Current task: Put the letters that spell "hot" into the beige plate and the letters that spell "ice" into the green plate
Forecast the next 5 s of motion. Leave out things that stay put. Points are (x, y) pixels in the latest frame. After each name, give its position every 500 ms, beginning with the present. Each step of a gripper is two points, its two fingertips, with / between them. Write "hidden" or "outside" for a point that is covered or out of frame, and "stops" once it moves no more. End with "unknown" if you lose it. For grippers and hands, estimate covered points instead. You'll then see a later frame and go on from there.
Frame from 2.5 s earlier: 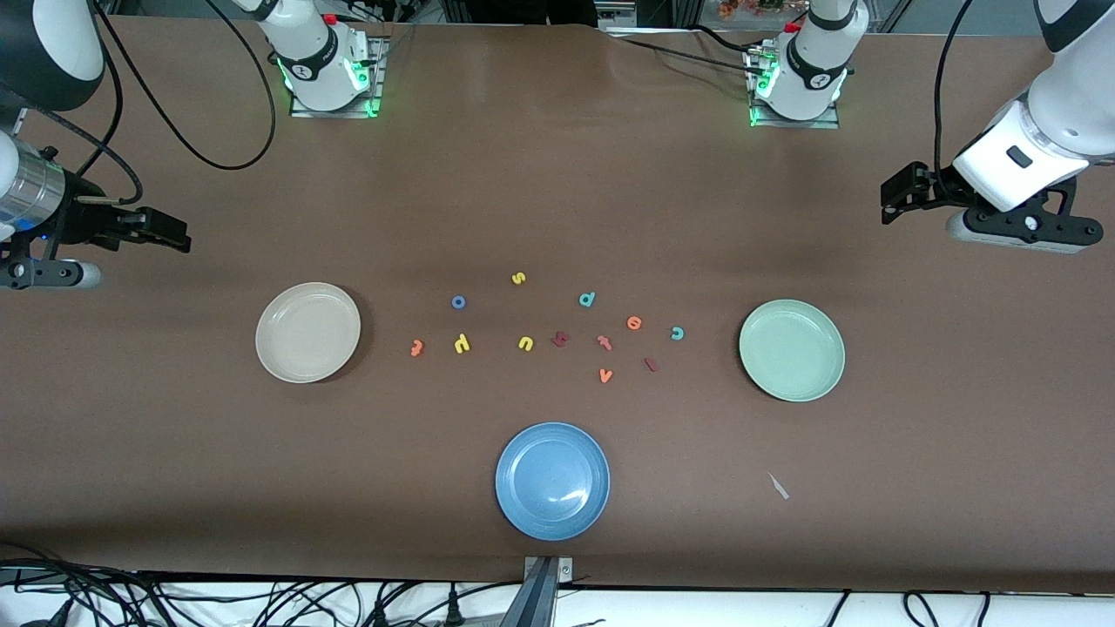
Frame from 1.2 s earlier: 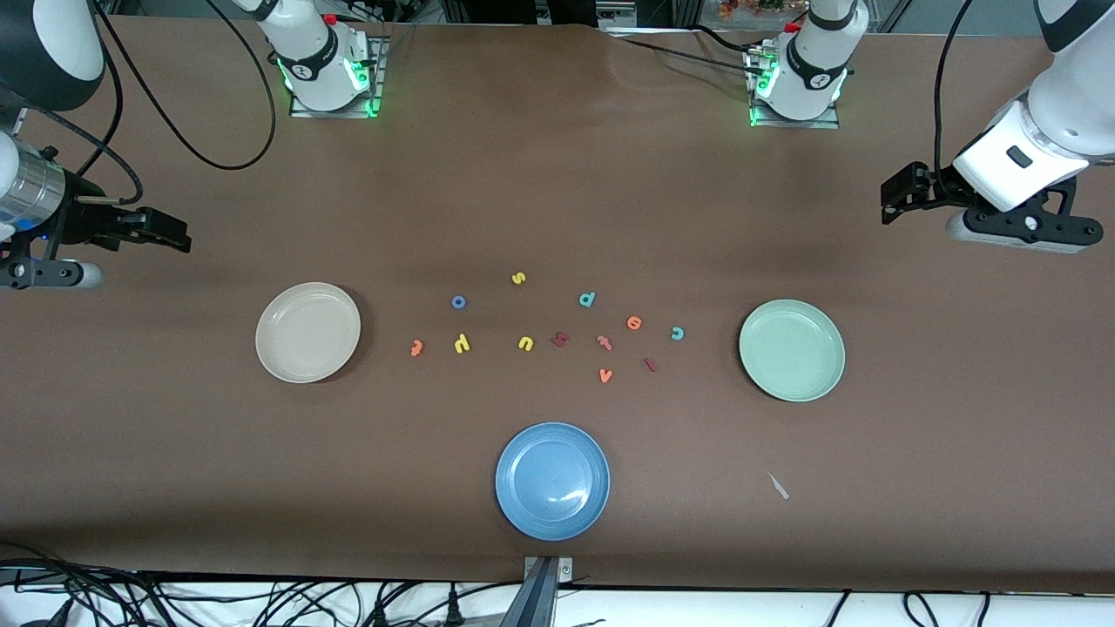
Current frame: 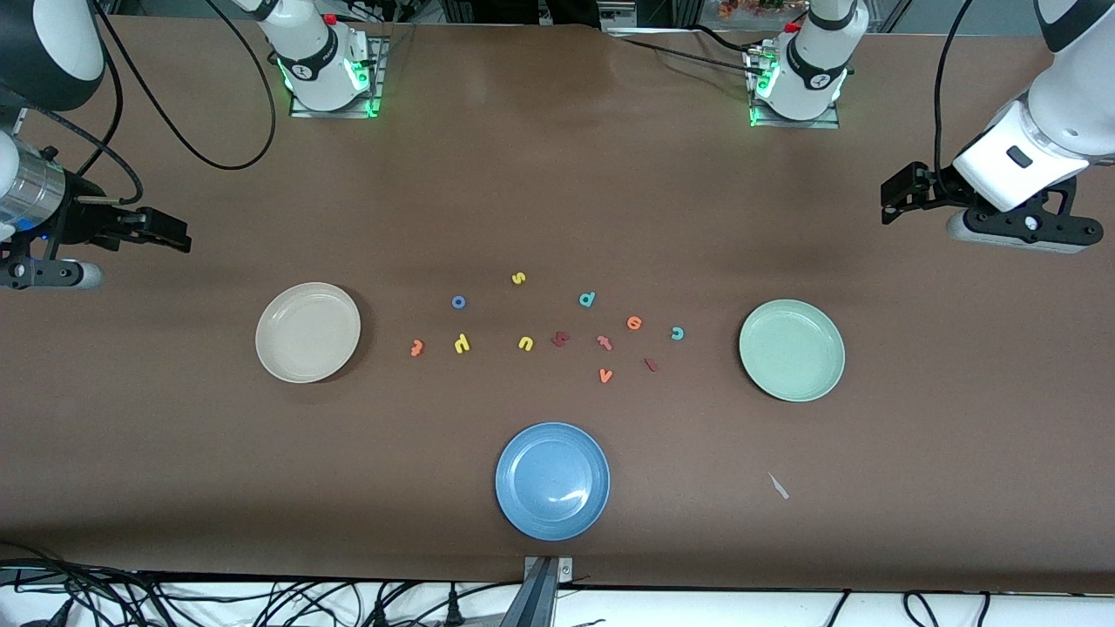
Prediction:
robot's left gripper: (886, 217)/(956, 226) (887, 217)/(957, 226) (887, 217)/(956, 226) (887, 217)/(956, 226) (887, 217)/(956, 226) (885, 224)/(955, 234) (839, 271)/(903, 283) (812, 277)/(873, 292) (820, 269)/(885, 284) (803, 264)/(867, 281) (763, 255)/(825, 274)
robot's right gripper: (122, 245)/(186, 246) (122, 245)/(186, 246) (122, 245)/(186, 246) (122, 245)/(186, 246) (154, 246)/(217, 249) (249, 301)/(306, 307) (365, 337)/(409, 352) (398, 337)/(437, 357) (405, 342)/(443, 361) (407, 343)/(441, 360) (415, 348)/(433, 358)

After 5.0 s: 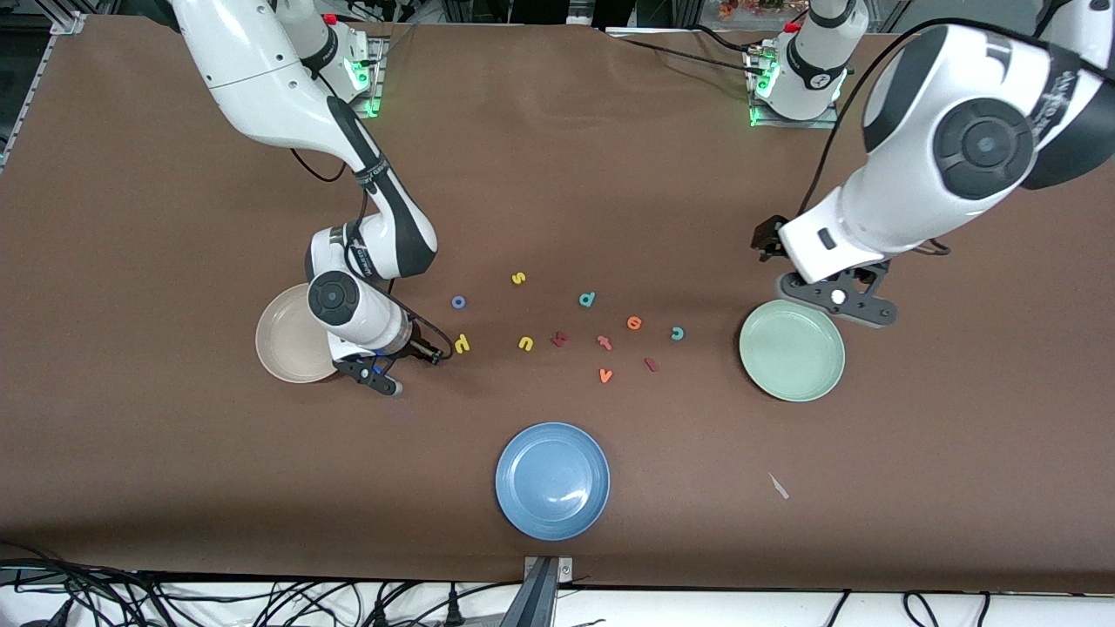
robot's left gripper: (764, 255)/(826, 274) (684, 279)/(737, 298) (672, 305)/(722, 315) (663, 316)/(710, 323) (656, 316)/(698, 323) (658, 319)/(691, 325) (660, 324)/(691, 329) (671, 333)/(684, 336) (679, 338)/(689, 340) (743, 344)/(754, 345) (780, 346)/(801, 350)
robot's right gripper: (415, 348)/(433, 358) (417, 350)/(429, 356) (419, 351)/(427, 355) (418, 350)/(425, 354) (383, 351)/(392, 354) (342, 340)/(352, 342) (310, 331)/(322, 332) (317, 322)/(358, 332) (369, 308)/(410, 324) (418, 292)/(459, 309) (432, 288)/(472, 304)

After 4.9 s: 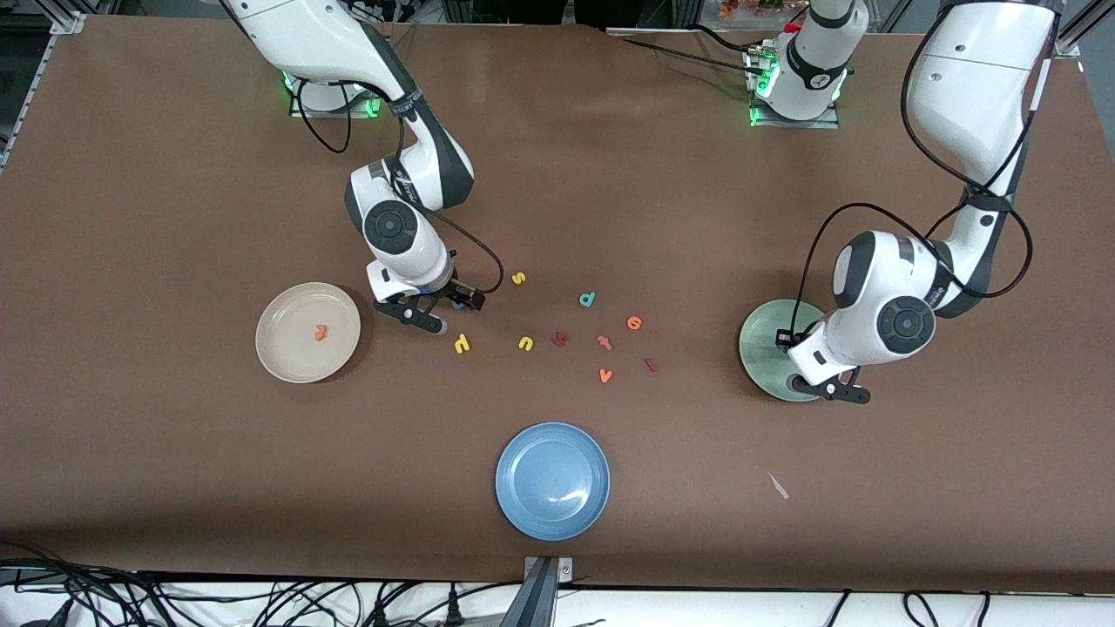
blue letter o: (458, 301) (458, 301) hidden hidden hidden hidden hidden hidden hidden (324, 315) hidden
robot's left gripper: (786, 347)/(802, 350) (743, 335)/(788, 346) (648, 306)/(695, 308) (603, 302)/(648, 305) (616, 310)/(646, 314) (624, 313)/(650, 318) (627, 324)/(640, 327) (617, 320)/(647, 326) (621, 321)/(643, 325) (626, 324)/(638, 326) (656, 327)/(669, 330)
robot's right gripper: (431, 289)/(471, 305) (435, 290)/(475, 306) (440, 296)/(473, 310) (447, 300)/(469, 308) (451, 301)/(465, 307) (455, 301)/(466, 307) (456, 303)/(467, 309) (370, 311)/(383, 314) (311, 316)/(324, 316) (308, 314)/(350, 314) (368, 333)/(416, 330)

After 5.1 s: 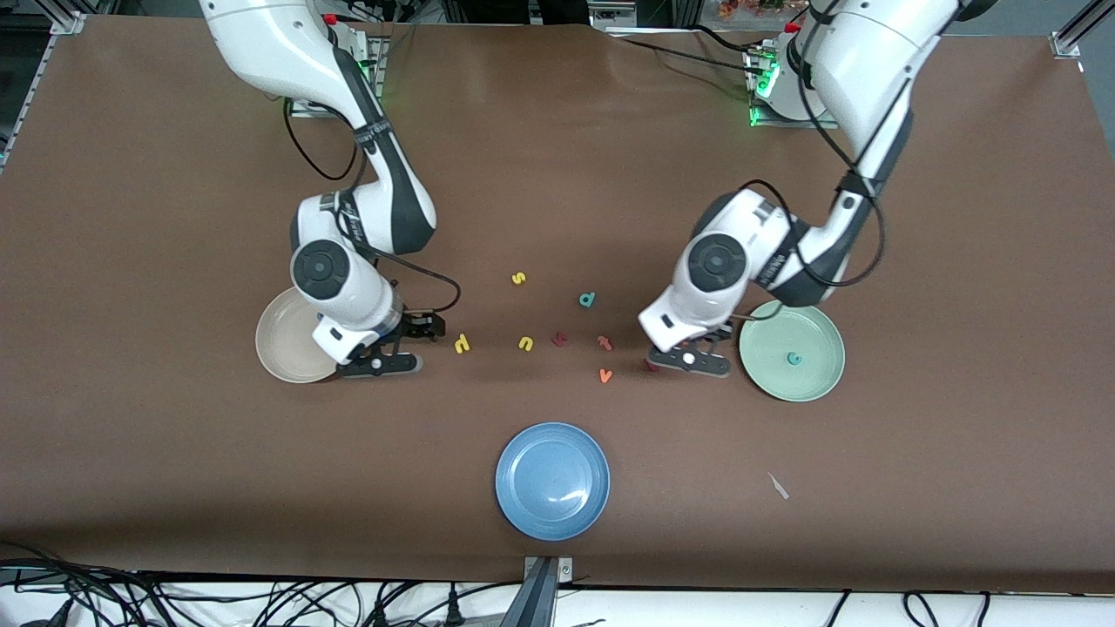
yellow letter h: (462, 343) (462, 343) hidden hidden hidden hidden hidden hidden hidden (307, 320) (307, 320)
robot's left gripper: (676, 334)/(689, 337) (742, 350)/(755, 354) (773, 343)/(785, 347) (755, 324)/(789, 334) (751, 334)/(799, 348) (692, 339)/(743, 337) (633, 339)/(678, 324) (632, 359)/(658, 349) (637, 362)/(660, 353) (642, 363)/(660, 355) (649, 361)/(652, 360)
robot's right gripper: (383, 340)/(431, 337) (417, 345)/(462, 338) (431, 351)/(475, 343) (437, 355)/(476, 348) (446, 354)/(469, 350) (453, 353)/(465, 351) (454, 358)/(466, 356) (410, 360)/(423, 360) (310, 331)/(323, 331) (280, 320)/(313, 320) (269, 313)/(317, 315)

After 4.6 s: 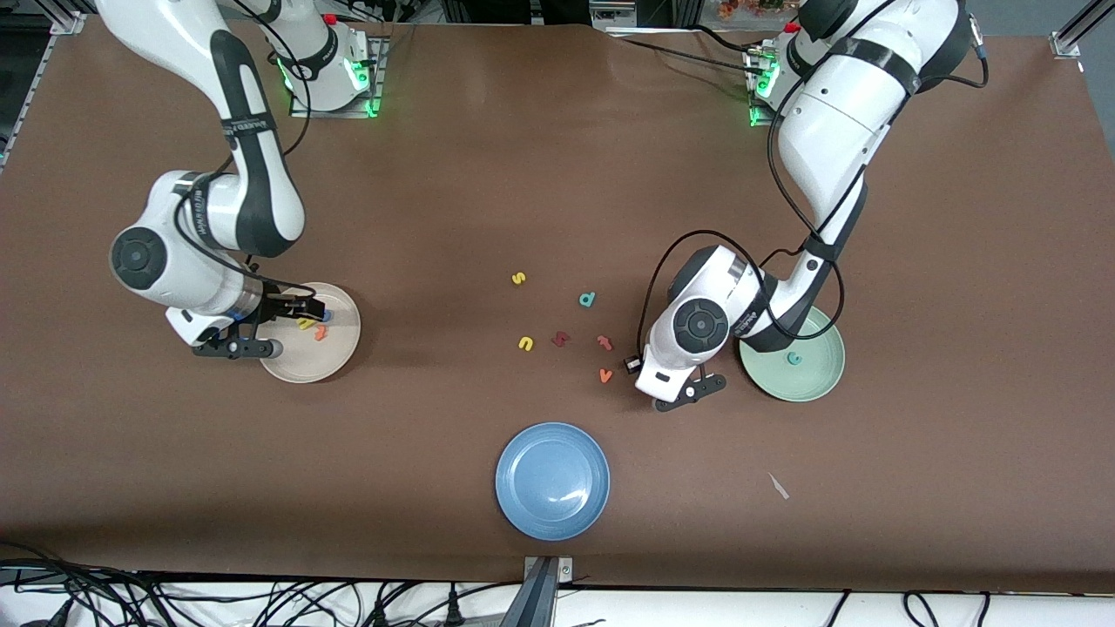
robot's left gripper: (644, 362)/(657, 357) (649, 363)/(653, 362) (683, 340)/(686, 339) (744, 323)/(747, 322) (780, 319)/(783, 319) (777, 323)/(792, 321) (763, 327)/(812, 323) (783, 304)/(843, 302) (821, 287)/(887, 295) (864, 248)/(930, 263) (863, 230)/(932, 244)
robot's right gripper: (276, 316)/(318, 317) (270, 309)/(318, 310) (243, 310)/(292, 309) (162, 275)/(224, 270) (105, 210)/(175, 205) (70, 198)/(143, 196) (65, 206)/(140, 205) (83, 209)/(153, 210) (94, 214)/(162, 216) stops

